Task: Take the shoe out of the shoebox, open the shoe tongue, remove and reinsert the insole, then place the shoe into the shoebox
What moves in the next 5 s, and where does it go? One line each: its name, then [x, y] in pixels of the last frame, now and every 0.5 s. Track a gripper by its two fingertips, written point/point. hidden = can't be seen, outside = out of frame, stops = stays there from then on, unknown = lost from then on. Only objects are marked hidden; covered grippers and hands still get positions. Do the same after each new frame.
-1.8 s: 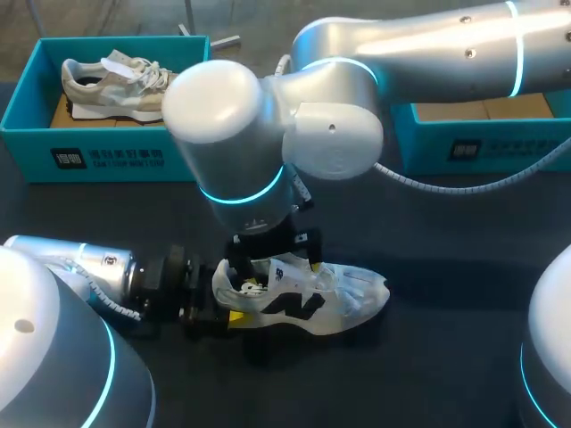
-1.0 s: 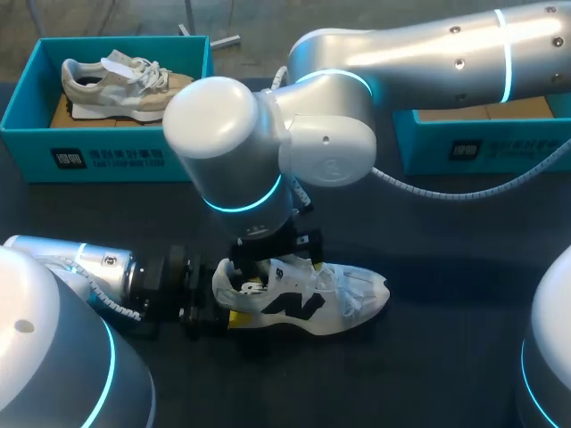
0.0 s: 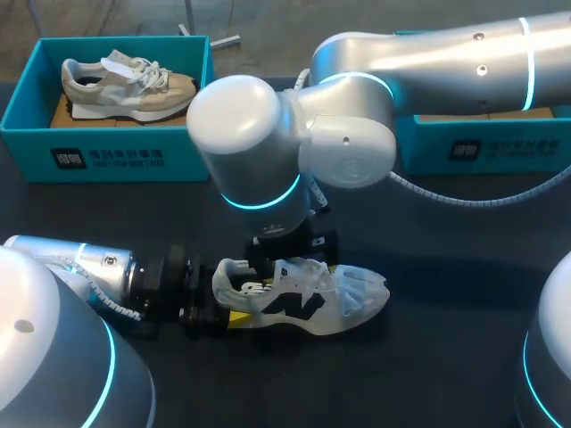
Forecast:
robot's right gripper: [279, 280]/[327, 270] [279, 273]/[329, 263] [289, 278]/[318, 272] [288, 278]/[310, 274] [297, 278]/[306, 277] [308, 272]/[309, 272] [321, 275]/[322, 275] [334, 276]/[336, 276] [336, 275]/[338, 275] [355, 271]/[356, 271] [370, 271]/[371, 272]

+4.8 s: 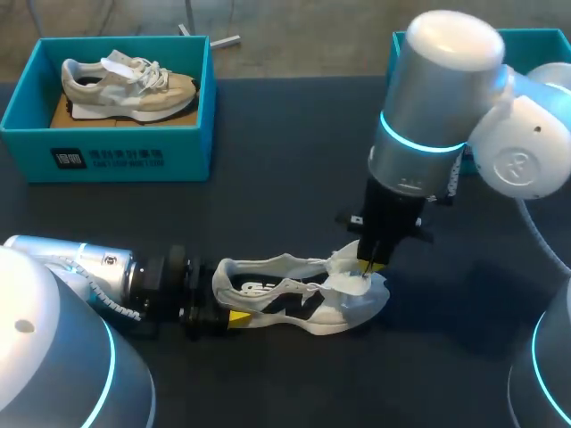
robot's right gripper: [366, 270]/[367, 270] [371, 276]/[373, 276] [368, 269]/[387, 276] [364, 252]/[416, 263] [333, 247]/[384, 236] [323, 257]/[331, 249] [320, 250]/[320, 250] [291, 250]/[291, 250] [275, 256]/[275, 256] [273, 256]/[273, 256] [265, 264]/[265, 264]

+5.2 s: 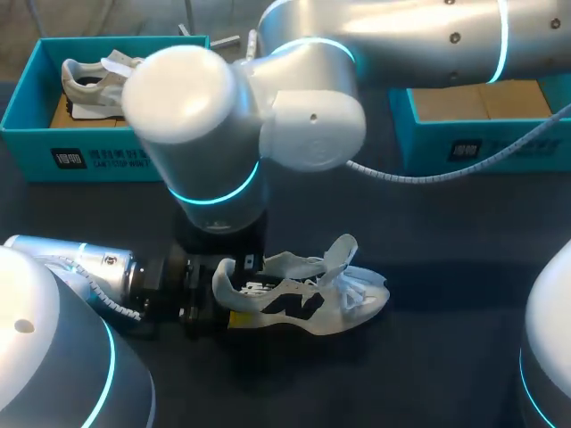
robot's right gripper: [259, 267]/[259, 267] [257, 270]/[257, 270] [255, 270]/[255, 270] [260, 278]/[260, 278] [266, 274]/[266, 274] [277, 282]/[277, 282] [293, 282]/[293, 282] [298, 286]/[299, 277] [299, 289]/[301, 278] [297, 297]/[297, 286] [297, 303]/[297, 300]

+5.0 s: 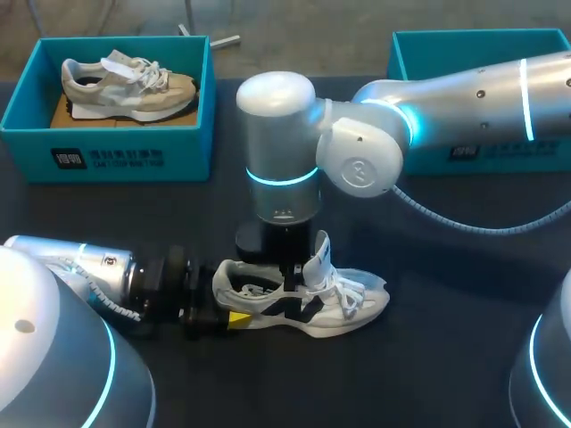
robot's right gripper: [297, 303]/[297, 300] [296, 303]/[296, 302] [297, 293]/[297, 293] [301, 287]/[301, 286] [300, 287]/[300, 282] [297, 287]/[296, 273] [281, 281]/[279, 267] [273, 283]/[271, 271] [267, 276]/[267, 275] [271, 284]/[268, 272] [271, 285]/[270, 276]

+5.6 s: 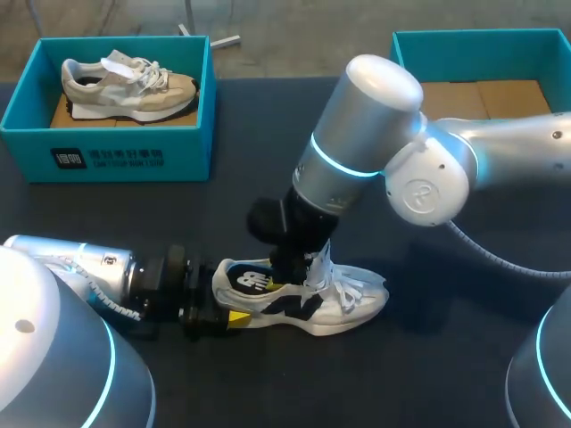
black insole: [294, 293] [293, 291] [288, 287] [282, 286] [280, 286] [280, 286] [280, 287] [276, 284] [270, 276] [262, 264] [255, 237]
robot's right gripper: [272, 288]/[271, 280] [269, 280]/[269, 279] [266, 276]/[265, 274] [253, 276]/[252, 274] [252, 277]/[252, 276] [258, 280]/[257, 277] [256, 286]/[254, 279] [248, 275]/[247, 274] [249, 268]/[248, 267] [233, 251]/[232, 250] [225, 217]/[224, 216]

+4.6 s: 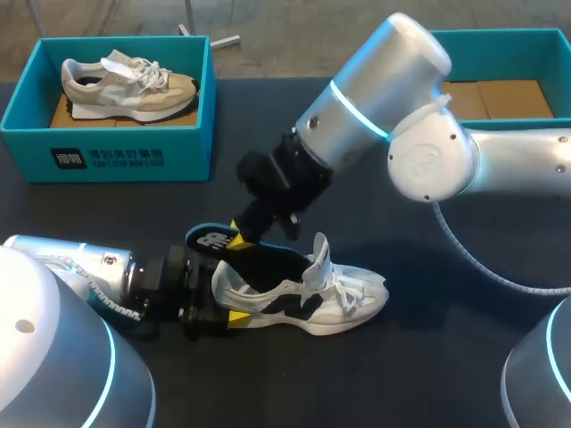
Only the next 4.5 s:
black insole: [260, 262] [253, 231] [252, 204] [253, 173] [265, 160] [292, 143] [345, 133] [373, 130] [379, 136] [387, 154]
robot's right gripper: [230, 246]/[230, 245] [230, 215]/[229, 214] [232, 212]/[231, 211] [228, 148]/[227, 147] [251, 144]/[251, 143] [271, 111]/[270, 109] [343, 102]/[342, 101] [367, 110]/[366, 109] [366, 105]/[366, 104] [384, 118]/[383, 118]

